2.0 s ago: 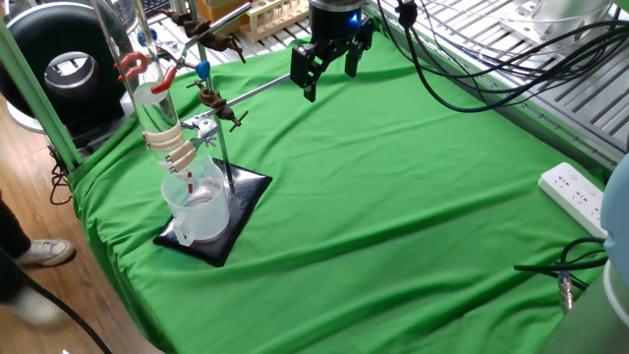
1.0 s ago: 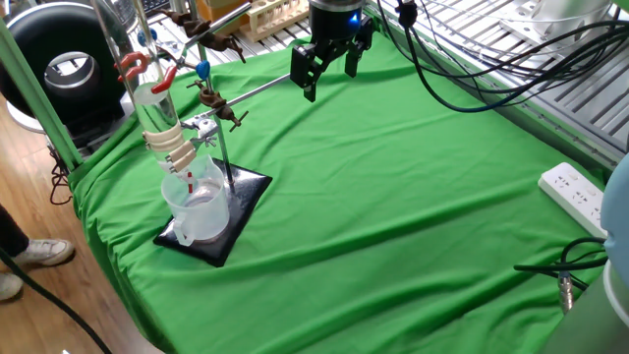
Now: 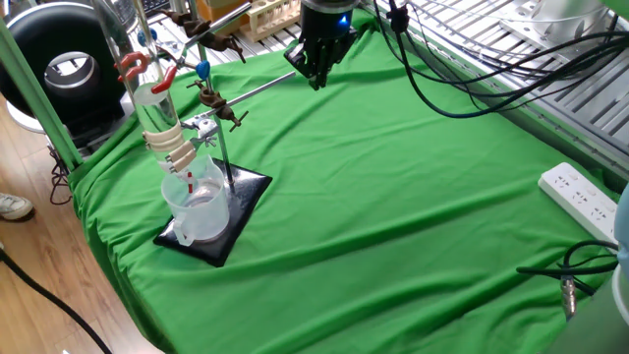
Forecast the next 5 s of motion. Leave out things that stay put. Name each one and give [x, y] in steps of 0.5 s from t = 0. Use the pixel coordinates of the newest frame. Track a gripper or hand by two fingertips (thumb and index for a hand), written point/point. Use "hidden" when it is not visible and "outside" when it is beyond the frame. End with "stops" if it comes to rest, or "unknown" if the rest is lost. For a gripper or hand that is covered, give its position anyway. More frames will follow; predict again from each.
hand (navy sleeve) on the left: outside outside outside [27, 246]/[41, 206] [4, 265]/[13, 246] outside outside outside outside outside outside
gripper: [316, 87]/[317, 86] [311, 87]/[312, 87] [309, 90]/[310, 89] [313, 105]/[313, 104] [316, 128]/[317, 128] [298, 145]/[299, 144] [273, 159]/[273, 159] [265, 171]/[266, 171] [264, 180]/[264, 180] [245, 177]/[245, 177] [225, 176]/[226, 176]

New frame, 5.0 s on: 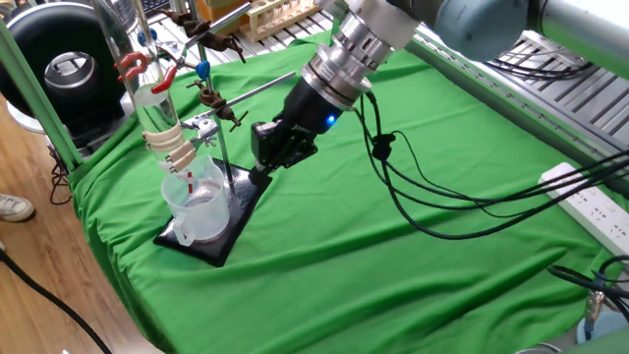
gripper: [228, 175]/[229, 175] [217, 177]/[217, 177] [212, 178]/[213, 178] [216, 180]/[217, 180] [219, 183]/[220, 183] [220, 186]/[221, 186] [222, 191]/[223, 191] [222, 193]/[223, 193] [216, 189]/[216, 189] [217, 190]/[217, 190] [212, 195]/[212, 194]

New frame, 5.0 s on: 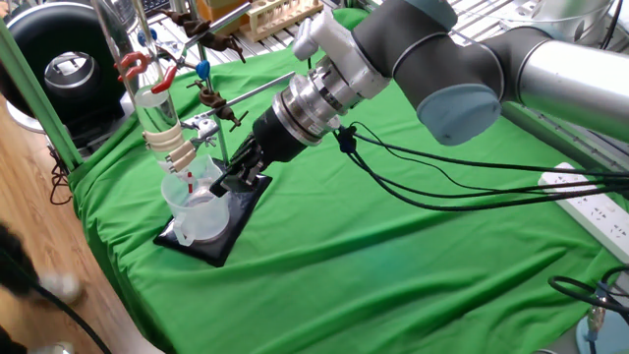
hand (pink sleeve) on the right: outside [65, 239]/[81, 235] [174, 185]/[190, 196] [177, 186]/[192, 190] [180, 187]/[194, 184] [169, 193]/[187, 178] [147, 208]/[166, 192] [84, 259]/[95, 255] outside outside outside
gripper: [215, 191]/[215, 191] [210, 197]/[210, 196] [211, 198]/[211, 197] [209, 196]/[209, 196] [208, 194]/[208, 193] [206, 193]/[206, 193] [203, 194]/[203, 193] [202, 193]/[202, 192] [202, 189]/[202, 189] [207, 184]/[207, 183] [210, 183]/[210, 183]

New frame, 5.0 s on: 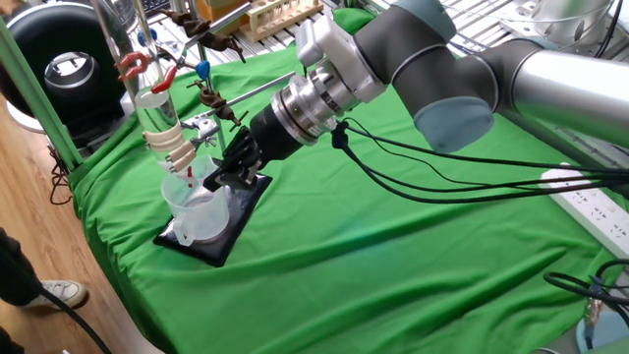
hand (pink sleeve) on the right: outside outside outside [161, 184]/[172, 185] [177, 179]/[183, 185] [181, 178]/[186, 185] [181, 178]/[186, 185] [181, 178]/[186, 185] [34, 289]/[42, 297] [35, 290]/[43, 297] [31, 280]/[39, 286]
gripper: [209, 183]/[209, 182] [205, 181]/[205, 180] [201, 184]/[201, 183] [199, 185]/[199, 185] [191, 182]/[191, 181] [188, 179]/[188, 178] [190, 176]/[191, 176] stops

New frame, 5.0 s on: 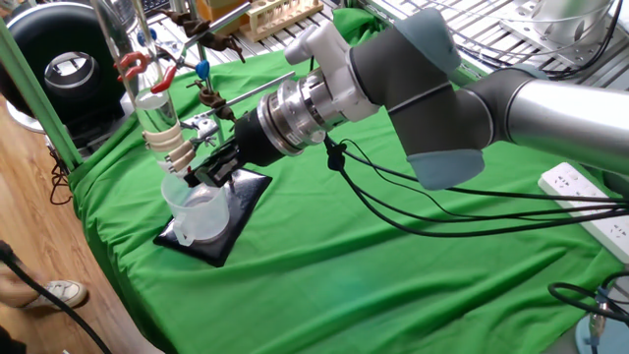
hand (pink sleeve) on the right: [31, 280]/[39, 286] outside outside outside outside outside outside outside outside outside [185, 186]/[195, 165]
hand (navy sleeve) on the left: outside [39, 103]/[49, 90] [39, 103]/[49, 90] [65, 86]/[76, 82] [128, 44]/[143, 60] [130, 42]/[145, 60] [132, 41]/[145, 60] [133, 40]/[145, 60] [133, 40]/[145, 60] [133, 40]/[145, 60] outside
gripper: [188, 174]/[188, 173] [189, 175]/[189, 174] [191, 179]/[192, 178] [194, 181]/[195, 181] [201, 182]/[201, 182] [205, 188]/[205, 187] [208, 199]/[218, 186] [207, 183]/[219, 171] [207, 175]/[218, 166] [206, 179]/[219, 172] [204, 181]/[217, 176]

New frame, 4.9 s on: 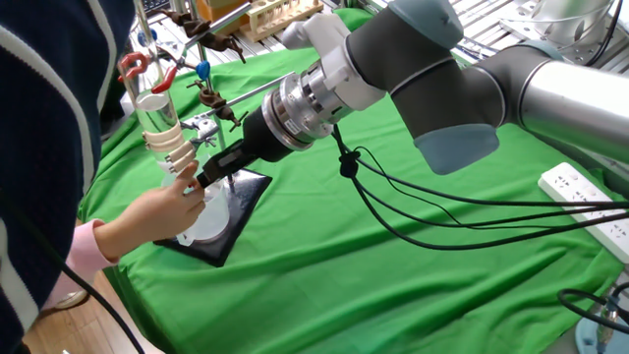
hand (pink sleeve) on the right: [185, 186]/[196, 164] [184, 187]/[193, 167] [184, 187]/[193, 167] [184, 187]/[193, 170] [181, 187]/[192, 168] [170, 200]/[188, 192] outside outside outside outside outside
hand (navy sleeve) on the left: outside outside outside outside outside outside [98, 87]/[122, 94] [108, 10]/[141, 28] stops
gripper: [205, 181]/[218, 175] [202, 182]/[215, 177] [199, 182]/[212, 177] [197, 181]/[209, 177] [195, 180]/[207, 176] [201, 181]/[208, 178] [210, 180]/[211, 179] [211, 182]/[212, 182] [210, 186]/[211, 186] [204, 190]/[205, 190] [206, 191]/[206, 191]

